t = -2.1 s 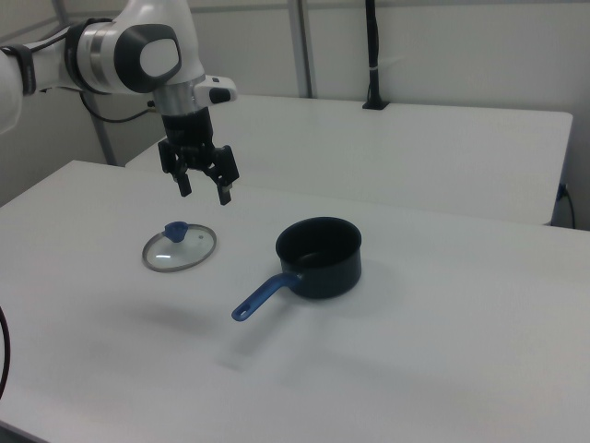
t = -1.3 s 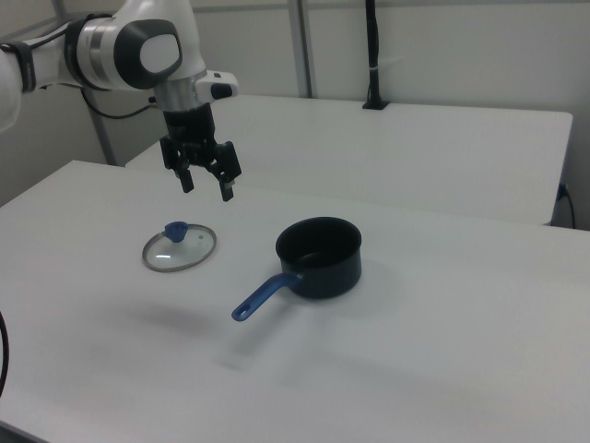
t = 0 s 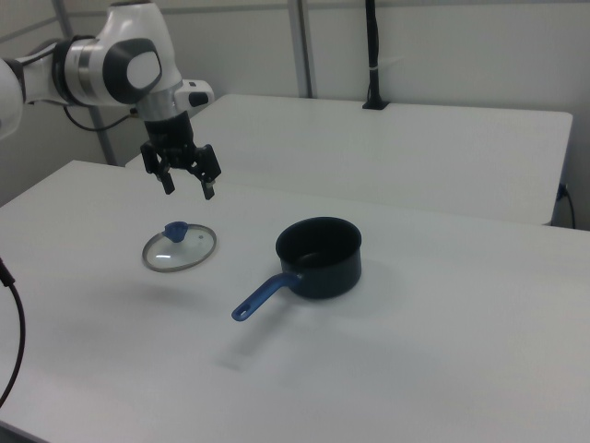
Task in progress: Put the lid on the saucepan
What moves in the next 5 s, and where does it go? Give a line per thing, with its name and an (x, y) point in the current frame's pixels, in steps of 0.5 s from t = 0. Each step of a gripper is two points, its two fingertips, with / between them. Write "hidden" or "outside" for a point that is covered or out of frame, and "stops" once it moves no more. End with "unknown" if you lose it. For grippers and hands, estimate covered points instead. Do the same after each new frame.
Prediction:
glass lid with blue knob: (179, 246) (179, 246) (179, 246) (179, 246) (179, 246) (176, 245) (175, 243) (199, 233) (223, 223) (247, 214) (274, 218)
gripper: (211, 197)/(174, 193) (192, 219)/(157, 217) (186, 226)/(153, 225) (186, 231)/(154, 230) (194, 233)/(164, 232) (186, 235)/(164, 234) (185, 231)/(164, 231) (187, 212)/(166, 212) (223, 197)/(202, 196) (258, 201)/(237, 200) (288, 206)/(267, 203)

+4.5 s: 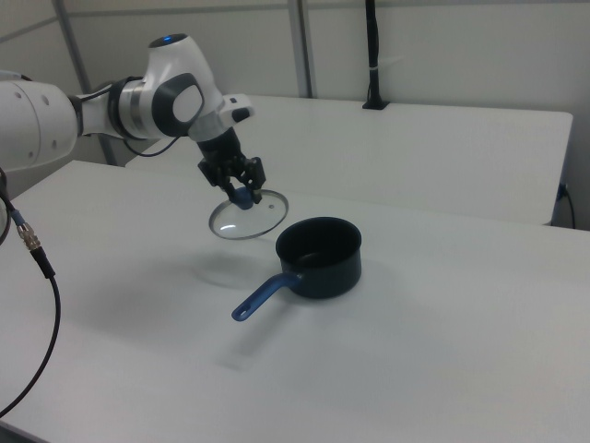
glass lid with blue knob: (248, 213) (275, 219) (300, 224) (312, 230) (318, 235) (316, 237) (312, 239) stops
gripper: (260, 201)/(239, 200) (290, 206)/(268, 203) (314, 214)/(292, 209) (326, 219)/(304, 213) (332, 225)/(310, 219) (331, 225)/(309, 219) (324, 228)/(302, 222) (329, 230)/(295, 221) (323, 216)/(287, 207) (270, 187)/(232, 180) (222, 175)/(183, 170)

